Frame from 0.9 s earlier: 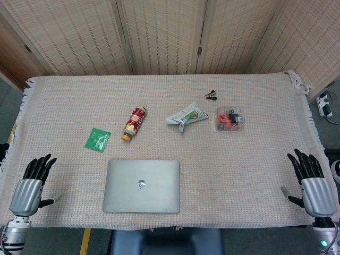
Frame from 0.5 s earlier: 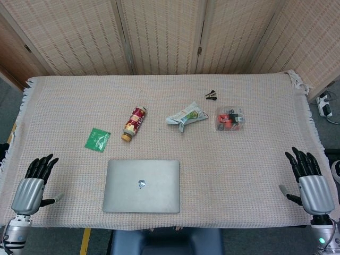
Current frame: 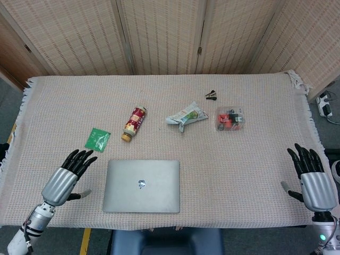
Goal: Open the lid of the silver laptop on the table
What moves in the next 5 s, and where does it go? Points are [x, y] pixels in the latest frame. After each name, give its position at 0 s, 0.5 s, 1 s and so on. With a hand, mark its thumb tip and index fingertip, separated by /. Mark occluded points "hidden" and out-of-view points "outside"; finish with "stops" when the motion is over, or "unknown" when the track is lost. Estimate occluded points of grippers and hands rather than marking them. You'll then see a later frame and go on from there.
silver laptop: [142, 186] [142, 186] [142, 186] [142, 186] [142, 186] [142, 183] [141, 175] [141, 168] stops
left robot hand: [91, 190]/[97, 157] [121, 215]/[143, 190] [138, 219]/[160, 197] [143, 216]/[165, 193] [143, 215]/[164, 191] [144, 210]/[162, 189] [143, 200]/[158, 182] [142, 184]/[156, 168] [143, 174]/[156, 159] [144, 173]/[157, 157] [144, 172]/[157, 156]
right robot hand: [282, 182]/[287, 149] [278, 183]/[284, 150] [275, 184]/[280, 151] [276, 183]/[280, 151] [276, 184]/[280, 151] [275, 184]/[279, 152] [265, 190]/[266, 158] [244, 200]/[236, 175] [213, 203]/[196, 188] [189, 201]/[171, 189] [179, 200]/[162, 190]

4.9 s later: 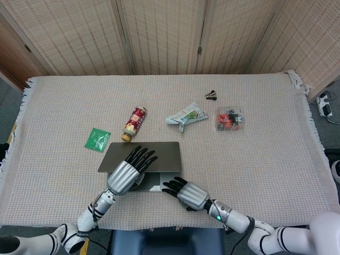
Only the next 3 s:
silver laptop: [142, 166] [141, 165] [140, 163] [139, 158] [139, 153] [138, 148] [138, 146]
red Costa coffee bottle: [134, 124] [132, 122] [129, 120] [126, 118] [124, 117] [123, 117] [121, 116]
left robot hand: [144, 173]/[158, 157] [143, 169]/[155, 151] [137, 164]/[143, 135] [120, 144]/[120, 116] [105, 126]/[101, 99] [101, 119]/[95, 91] [101, 116]/[95, 88]
right robot hand: [179, 200]/[162, 190] [177, 200]/[160, 190] [176, 198]/[159, 188] [175, 197]/[158, 186] [174, 195]/[158, 185] stops

